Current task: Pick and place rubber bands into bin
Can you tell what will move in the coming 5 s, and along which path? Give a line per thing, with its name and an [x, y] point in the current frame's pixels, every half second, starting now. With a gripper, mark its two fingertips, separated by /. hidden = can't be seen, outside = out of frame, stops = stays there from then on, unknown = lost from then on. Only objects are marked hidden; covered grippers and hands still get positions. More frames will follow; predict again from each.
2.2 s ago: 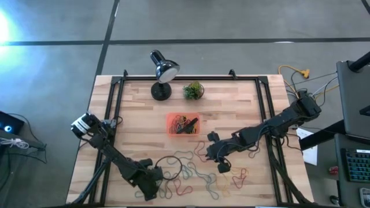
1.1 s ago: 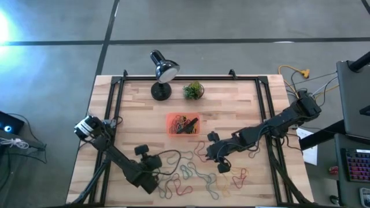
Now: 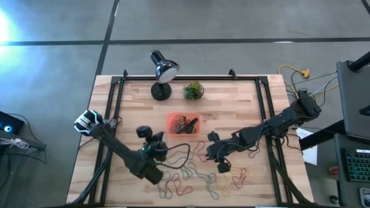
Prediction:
gray-blue rubber band: [164, 140] hidden hidden hidden hidden hidden hidden [180, 123] stops
robot's left gripper: [163, 131]/[163, 131] [169, 115]/[169, 115] [177, 112]/[177, 112] [177, 117]/[177, 117] [179, 118]/[179, 118] [179, 121]/[179, 122] [178, 119]/[178, 123] [168, 134]/[168, 139] [164, 147]/[164, 153] stops
robot's right gripper: [207, 159]/[206, 157] [207, 159]/[206, 157] [207, 159]/[206, 157] [207, 159]/[206, 157] [207, 159]/[206, 157] [207, 159]/[206, 157] [207, 159]/[206, 157] [216, 152]/[216, 150] [227, 168]/[227, 166] [235, 178]/[236, 176] [236, 178]/[236, 176]

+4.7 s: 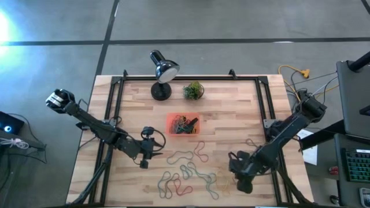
red rubber band: [239, 179] [239, 179] [239, 179] hidden hidden hidden hidden [199, 129] [192, 122] [189, 123] [186, 124]
robot's right gripper: [235, 178]/[235, 176] [235, 176]/[235, 174] [236, 176]/[236, 175] [236, 179]/[236, 178] [237, 179]/[237, 178] [230, 169]/[230, 169] [209, 144]/[209, 144] [199, 115]/[199, 115] [193, 112]/[193, 112] [193, 120]/[193, 119] [193, 127]/[193, 123]

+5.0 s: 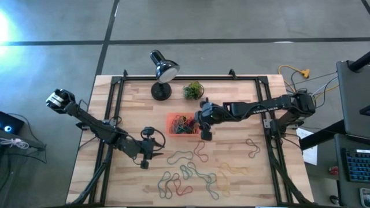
teal rubber band: [186, 172] [186, 172] [186, 172] [186, 172] [186, 172] [186, 172] [186, 172] [186, 172] [186, 170] [184, 149] [185, 137]
robot's left gripper: [164, 147]/[164, 153] [170, 155]/[169, 160] [176, 159]/[175, 164] [181, 160]/[179, 165] [184, 164]/[182, 168] [184, 163]/[182, 168] [184, 163]/[183, 168] [183, 166]/[183, 167] [185, 164]/[185, 164] [186, 142]/[186, 142] [182, 114]/[182, 114]
robot's right gripper: [193, 127]/[193, 123] [204, 156]/[203, 152] [209, 159]/[208, 157] [214, 156]/[214, 153] [215, 154]/[215, 152] [216, 153]/[215, 152] stops

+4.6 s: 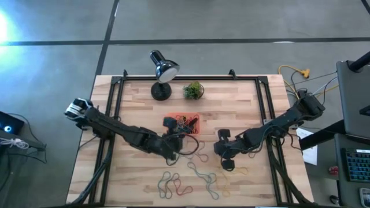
teal rubber band: [184, 144] [185, 135] [187, 127] [186, 126] stops
black rubber band: [253, 148] [253, 148] [253, 148] [253, 148] [253, 148] [253, 148] [253, 148] [253, 148] [253, 149] [251, 149] [241, 145]
robot's left gripper: [185, 134]/[185, 134] [182, 113]/[182, 113] [176, 120]/[176, 120] [176, 120]/[176, 121] [178, 113]/[178, 115] [173, 135]/[173, 137] [162, 149]/[162, 151] stops
robot's right gripper: [216, 152]/[216, 150] [216, 151]/[216, 149] [216, 151]/[216, 149] [216, 150]/[216, 148] [216, 150]/[216, 148] [237, 148]/[237, 146] [245, 144]/[245, 143] [247, 146]/[248, 143] [248, 147]/[249, 143] [247, 145]/[247, 145] [231, 144]/[231, 144]

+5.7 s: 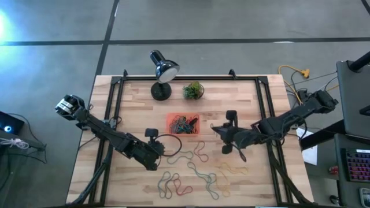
black rubber band: [214, 130] [202, 121] [188, 123] [182, 124] stops
robot's left gripper: [165, 148]/[165, 150] [165, 148]/[165, 150] [164, 148]/[164, 150] [164, 148]/[163, 149] [170, 151]/[170, 153] [173, 154]/[173, 156] stops
robot's right gripper: [213, 128]/[213, 128] [202, 119]/[202, 119] [188, 120]/[188, 120] [185, 123]/[185, 121] [193, 142]/[193, 137] [211, 171]/[210, 168] [218, 170]/[217, 167] [218, 173]/[217, 169] [217, 174]/[216, 171] [212, 171]/[212, 171] [201, 151]/[201, 151]

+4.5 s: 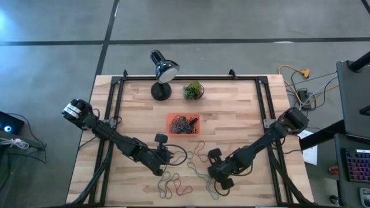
yellow rubber band: [223, 184] hidden hidden hidden hidden hidden hidden [192, 127] stops
robot's left gripper: [174, 154]/[174, 156] [174, 154]/[173, 156] [173, 153]/[173, 155] [173, 153]/[173, 155] [173, 153]/[173, 155] [173, 154]/[172, 156] [170, 163]/[170, 164] [171, 162]/[170, 164] [168, 162]/[168, 162] [169, 154]/[169, 154] [176, 146]/[176, 146]
robot's right gripper: [212, 171]/[212, 171] [201, 151]/[201, 151] [192, 120]/[192, 120] [189, 112]/[189, 112] [188, 122]/[188, 121] [188, 129]/[188, 124] [195, 145]/[194, 140] [203, 163]/[202, 159] [205, 161]/[205, 159] stops

